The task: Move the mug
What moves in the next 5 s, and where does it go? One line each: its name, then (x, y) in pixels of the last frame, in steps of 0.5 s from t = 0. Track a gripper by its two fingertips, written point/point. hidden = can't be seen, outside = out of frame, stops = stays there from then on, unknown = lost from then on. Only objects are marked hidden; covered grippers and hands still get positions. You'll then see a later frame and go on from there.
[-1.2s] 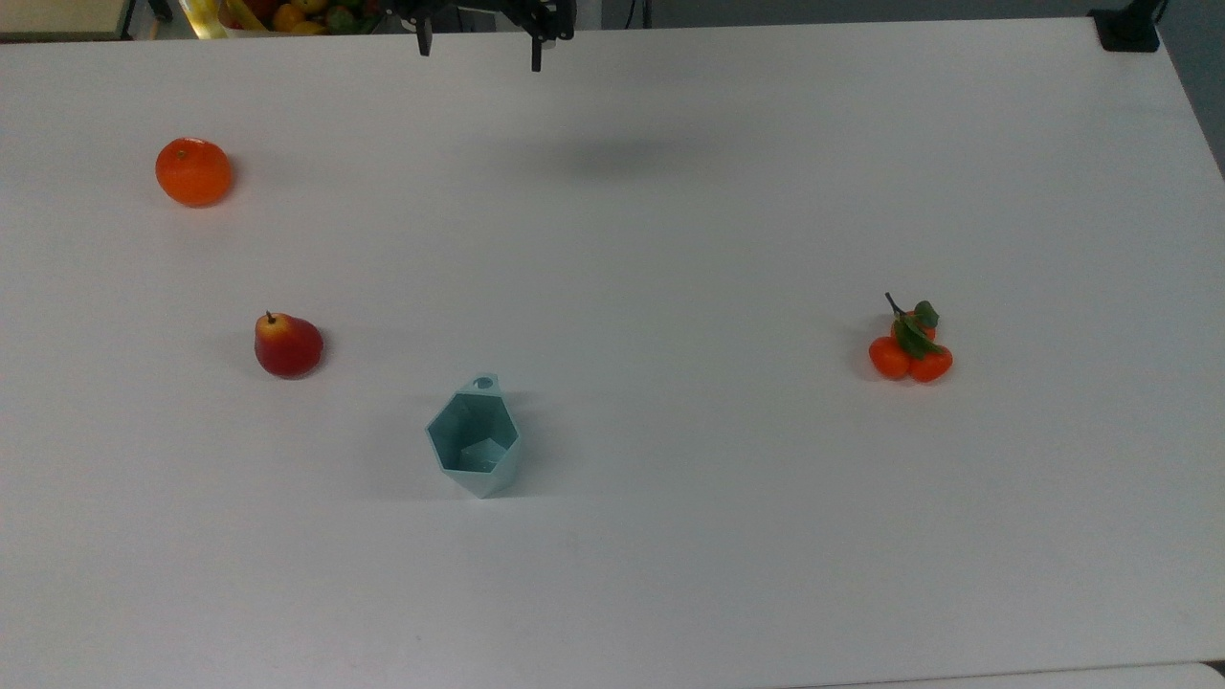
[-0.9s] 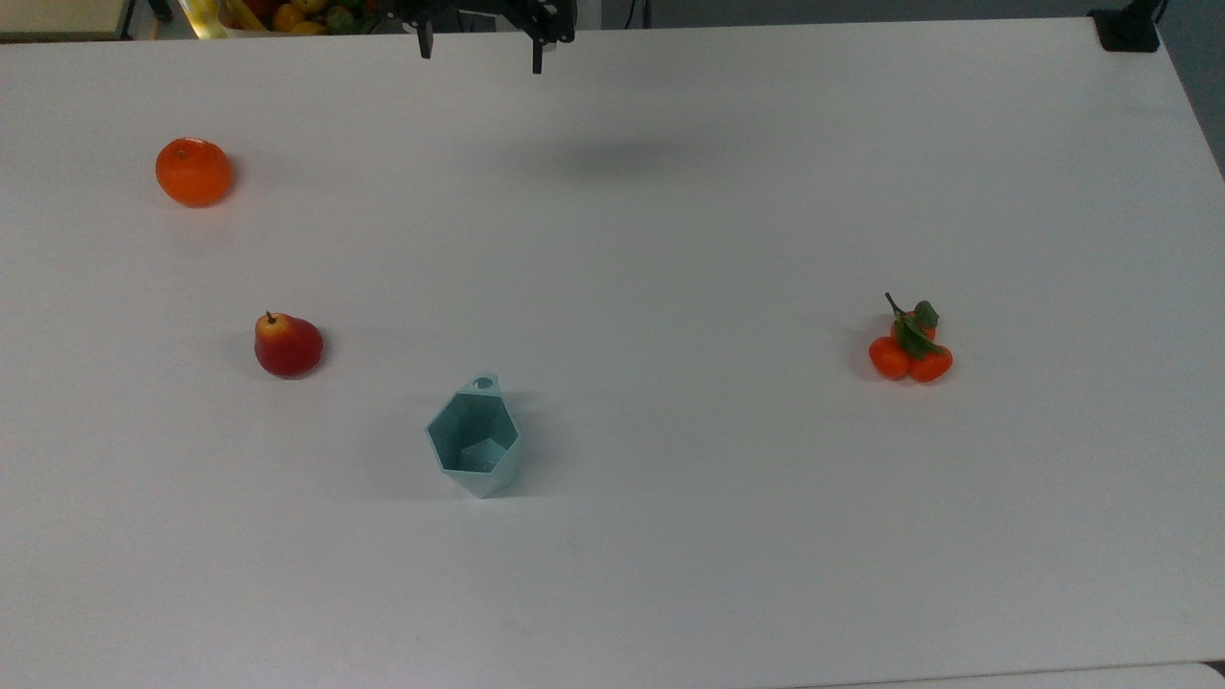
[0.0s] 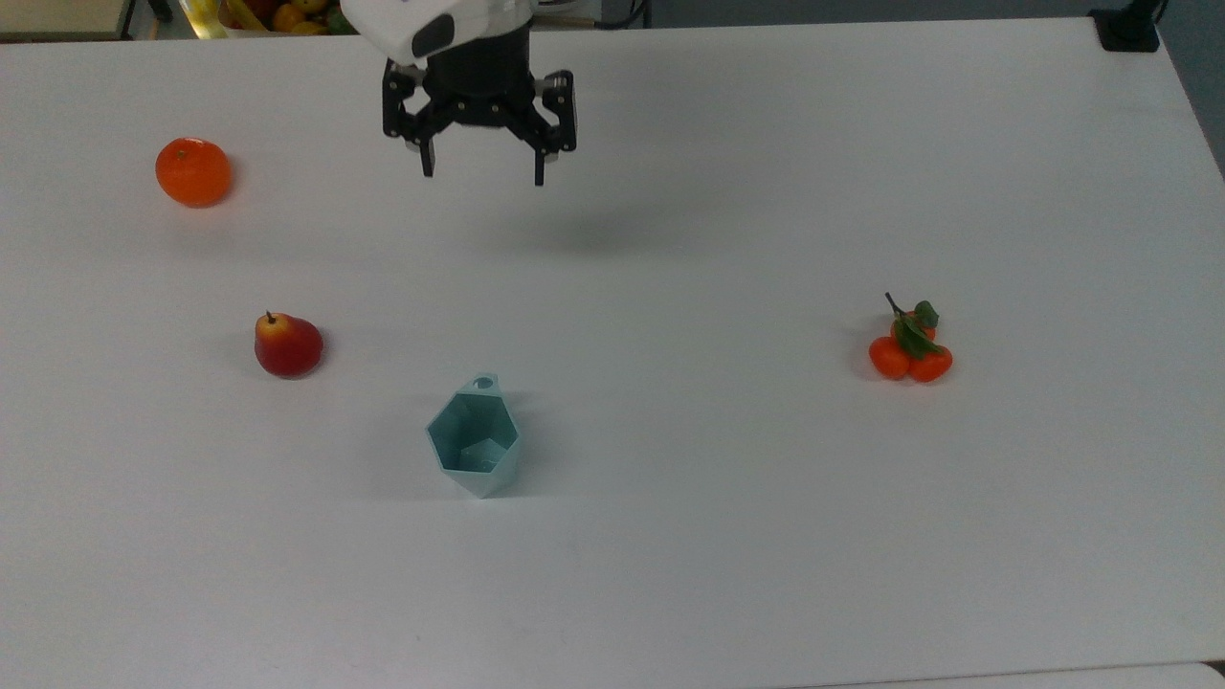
teal hexagonal mug: (477, 436) (477, 436) (477, 436) (475, 436) (467, 416) (469, 342) (511, 246) (539, 220) stops
gripper: (434, 175)/(534, 183) (440, 286)/(536, 292) (449, 376)/(533, 385) (473, 404)/(511, 408) (478, 404)/(503, 407) (462, 312)/(488, 318) (523, 209)/(546, 214) (523, 187)/(574, 196) (501, 149)/(583, 166) (476, 80)/(575, 94) (467, 14)/(572, 15)

